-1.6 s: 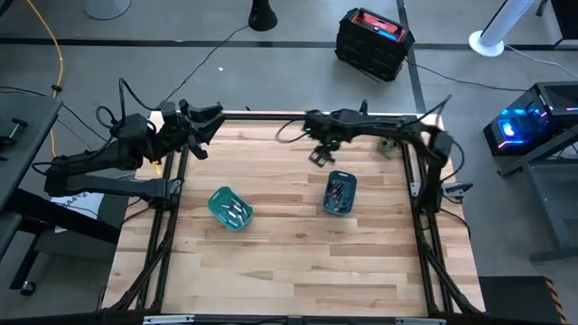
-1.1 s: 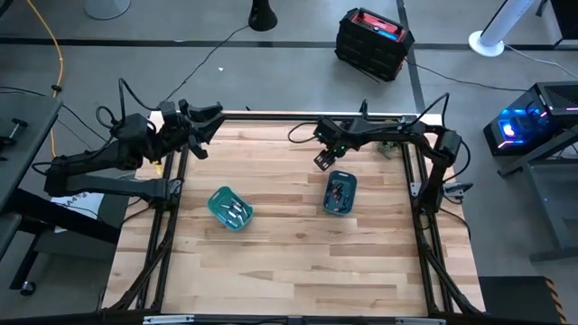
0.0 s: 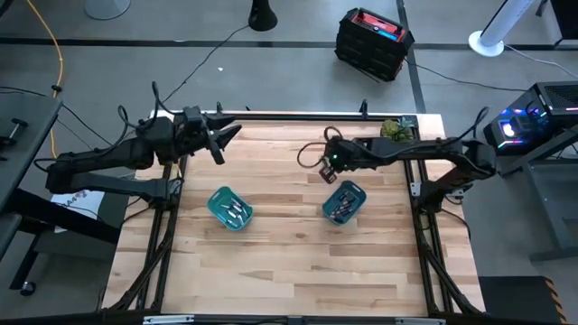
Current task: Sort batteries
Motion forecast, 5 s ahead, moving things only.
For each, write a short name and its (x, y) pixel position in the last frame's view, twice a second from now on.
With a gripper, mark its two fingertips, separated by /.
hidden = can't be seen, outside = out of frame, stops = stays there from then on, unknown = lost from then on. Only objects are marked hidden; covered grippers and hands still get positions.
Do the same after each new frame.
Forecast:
teal battery container: (230, 209) (230, 209) (230, 209) (230, 209) (230, 209) (230, 209) (230, 209) (237, 206) (254, 200) (262, 198) (262, 198)
robot's left gripper: (237, 118)/(241, 125) (240, 119)/(244, 126) (240, 120)/(245, 127) (246, 149)/(249, 157) (253, 175)/(254, 181) (236, 184)/(238, 188) (207, 229)/(207, 229) (214, 216)/(214, 216) (239, 195)/(239, 195) stops
robot's right gripper: (331, 161)/(331, 161) (318, 158)/(325, 154) (324, 166)/(327, 164) (333, 179)/(334, 179) (341, 202)/(346, 198) (351, 199)/(359, 192) (351, 197)/(360, 190) (350, 192)/(359, 185) (348, 190)/(357, 183) (349, 202)/(356, 195) (366, 224)/(366, 224)

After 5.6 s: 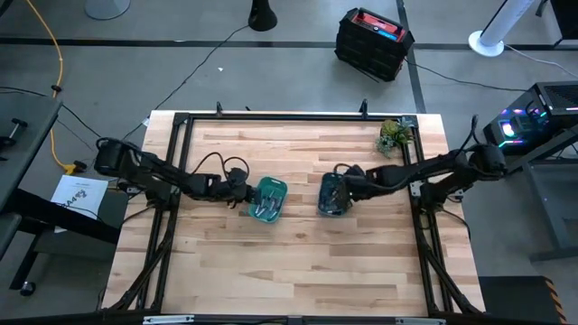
teal battery container: (268, 200) (271, 200) (273, 200) (278, 200) (292, 194) (300, 187) stops
dark blue battery container: (333, 194) (330, 192) (328, 191) (327, 191) (327, 187) stops
robot's left gripper: (257, 193)/(257, 193) (268, 179)/(268, 179) (247, 196)/(247, 196) (257, 210)/(257, 210) (278, 210)/(278, 210) (285, 195)/(285, 195) (282, 189)/(282, 189) (281, 184)/(281, 184) (283, 177)/(283, 177) (275, 176)/(275, 176) (251, 181)/(251, 181)
robot's right gripper: (350, 193)/(350, 193) (338, 179)/(338, 179) (346, 187)/(346, 187) (345, 207)/(345, 207) (339, 204)/(339, 204) (339, 204)/(339, 204) (343, 209)/(343, 209) (352, 184)/(352, 184) (338, 175)/(338, 175) (347, 176)/(347, 176) (351, 165)/(351, 165)

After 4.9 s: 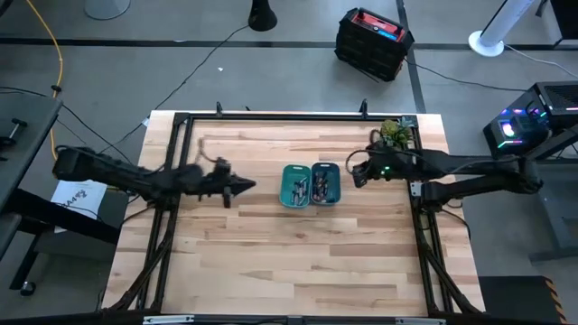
robot's left gripper: (259, 185)/(259, 185) (246, 186)/(246, 186) (246, 186)/(246, 187) (239, 183)/(239, 183) (228, 180)/(228, 180) (228, 185)/(227, 185) stops
robot's right gripper: (354, 169)/(354, 169) (351, 168)/(351, 168) (359, 170)/(359, 170) (360, 176)/(360, 176) (354, 184)/(354, 184) (365, 182)/(365, 182) stops

